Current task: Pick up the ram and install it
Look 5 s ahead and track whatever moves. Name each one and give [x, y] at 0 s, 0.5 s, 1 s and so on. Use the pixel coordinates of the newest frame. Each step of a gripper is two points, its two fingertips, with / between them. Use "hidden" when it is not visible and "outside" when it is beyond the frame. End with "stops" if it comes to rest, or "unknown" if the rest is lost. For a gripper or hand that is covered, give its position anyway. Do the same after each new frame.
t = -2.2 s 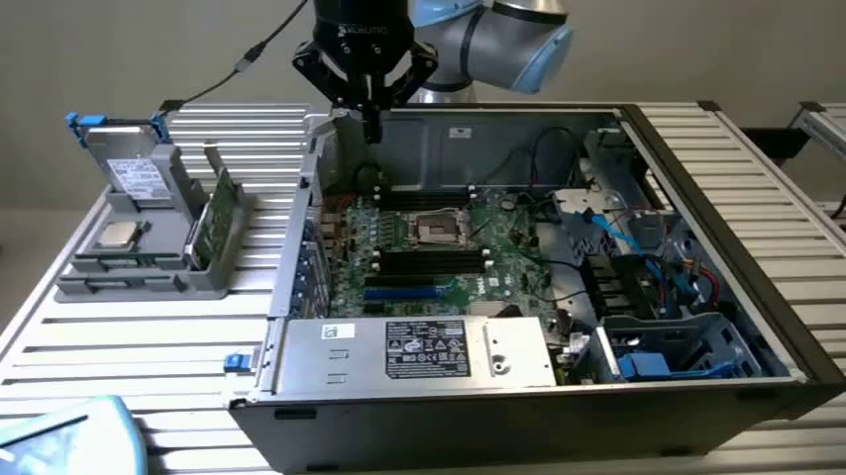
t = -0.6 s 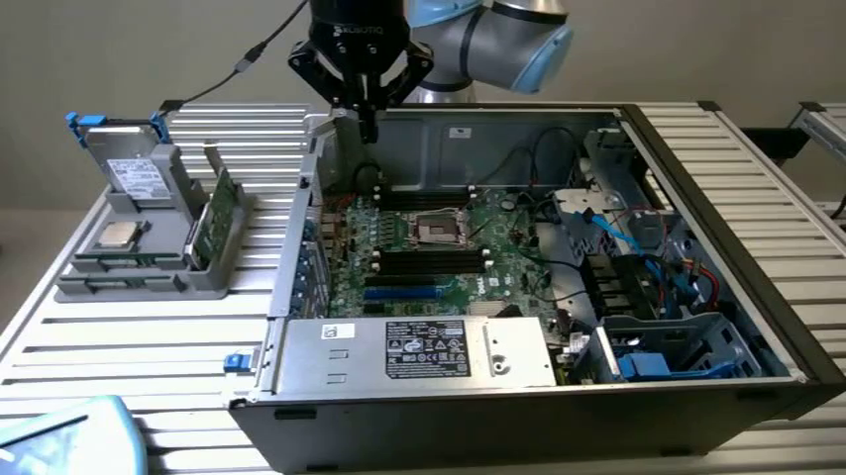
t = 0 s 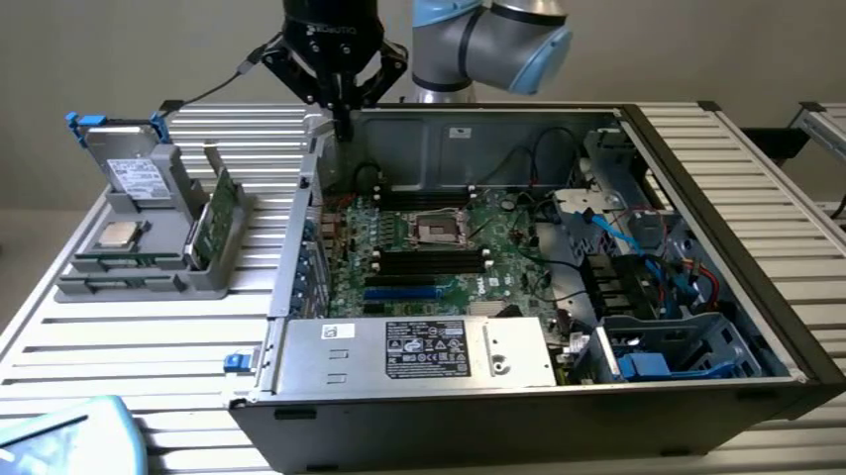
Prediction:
gripper: [348, 135]/[348, 135] [323, 135]/[323, 134] [300, 135]/[299, 135] [278, 138]/[278, 138] [257, 142]/[257, 142] [236, 144]/[235, 144] [215, 145]/[214, 145] [194, 145]/[193, 145] [172, 145]/[172, 145] [151, 145]/[150, 145] [129, 146]/[128, 146]

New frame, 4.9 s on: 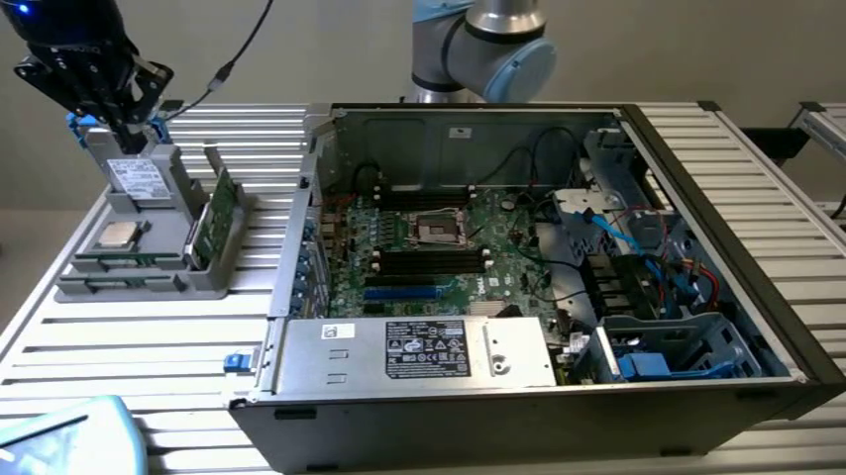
gripper: [133, 146]/[133, 146] [112, 147]/[111, 147] [91, 150]/[90, 150] [81, 155]/[81, 155] [80, 155]/[79, 155] [80, 155]/[79, 155] [80, 155]/[79, 155] [79, 155]/[79, 155] stops

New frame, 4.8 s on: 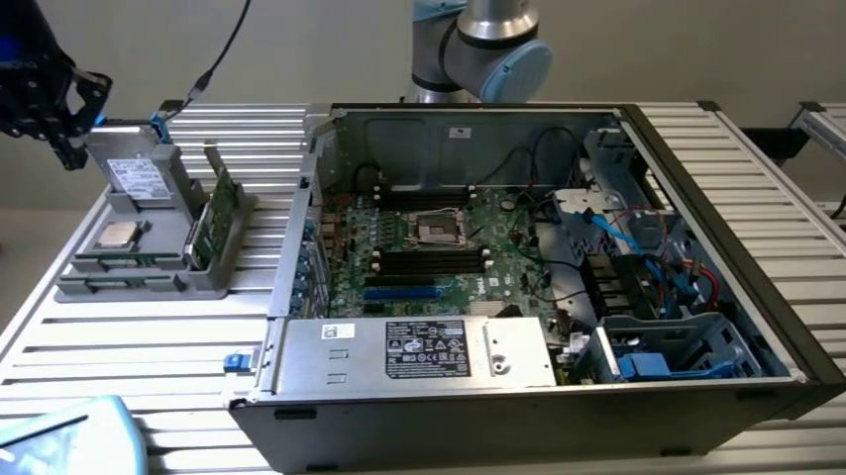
gripper: [78, 160]/[77, 160] [78, 164]/[77, 164] [79, 167]/[78, 167] [80, 171]/[79, 171] [80, 174]/[80, 174] [81, 177]/[80, 177] [82, 180]/[81, 180] [83, 183]/[83, 184] [84, 186]/[84, 187] stops

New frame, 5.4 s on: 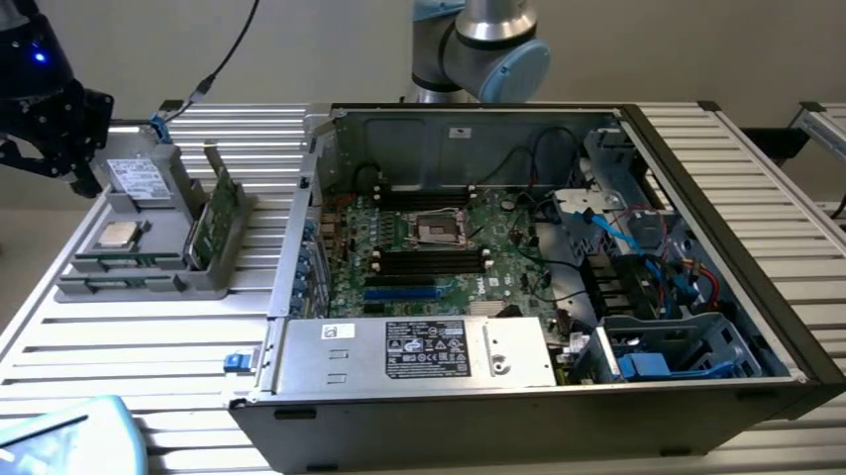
gripper: [90, 190]/[89, 190] [91, 190]/[91, 190] [91, 190]/[91, 190] [94, 188]/[90, 193] [97, 184]/[87, 198] [97, 183]/[87, 200] [94, 185]/[85, 201] [94, 190]/[85, 207] [94, 198]/[86, 214] [92, 211]/[83, 228] [94, 221]/[85, 239]

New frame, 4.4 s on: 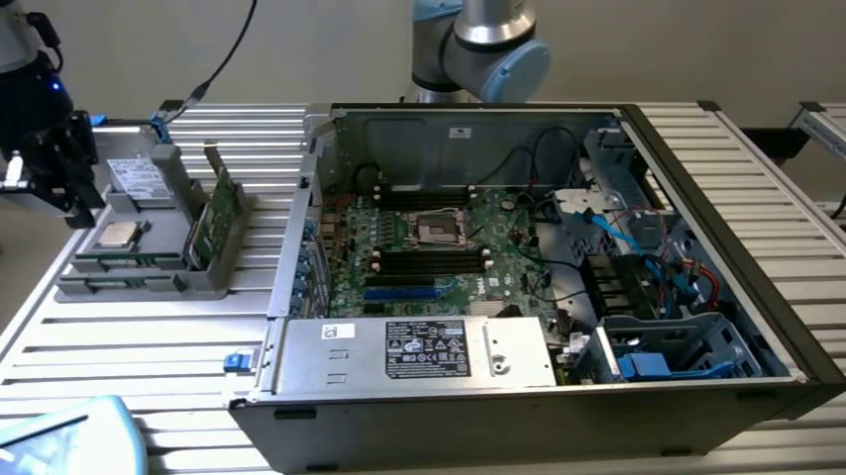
gripper: [93, 208]/[84, 224] [93, 220]/[84, 237] [100, 220]/[92, 238] [104, 222]/[96, 240] [107, 228]/[100, 246] [110, 233]/[103, 251] [112, 239]/[105, 257] [114, 244]/[108, 262] [117, 249]/[111, 267] [119, 254]/[114, 272] [121, 259]/[117, 277]

